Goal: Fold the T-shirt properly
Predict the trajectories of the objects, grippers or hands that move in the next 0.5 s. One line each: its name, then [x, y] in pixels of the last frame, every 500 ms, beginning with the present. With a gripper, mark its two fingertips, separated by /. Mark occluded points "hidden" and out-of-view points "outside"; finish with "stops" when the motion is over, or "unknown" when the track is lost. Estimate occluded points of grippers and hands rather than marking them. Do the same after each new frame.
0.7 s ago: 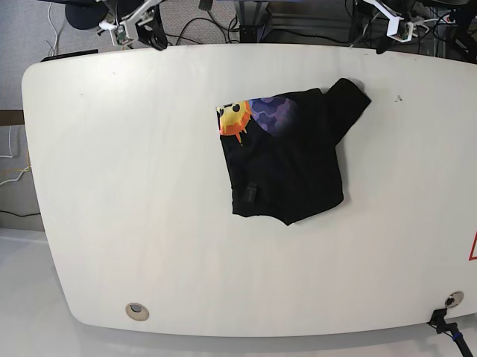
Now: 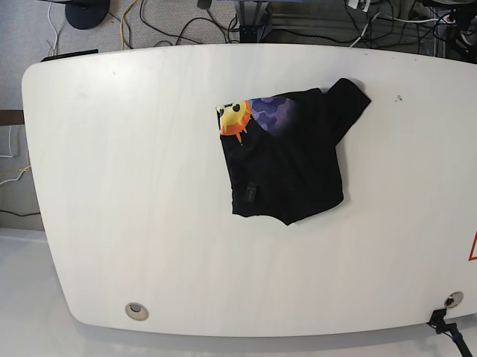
robot's left gripper: [339, 4]/outside [320, 4]/[303, 0]

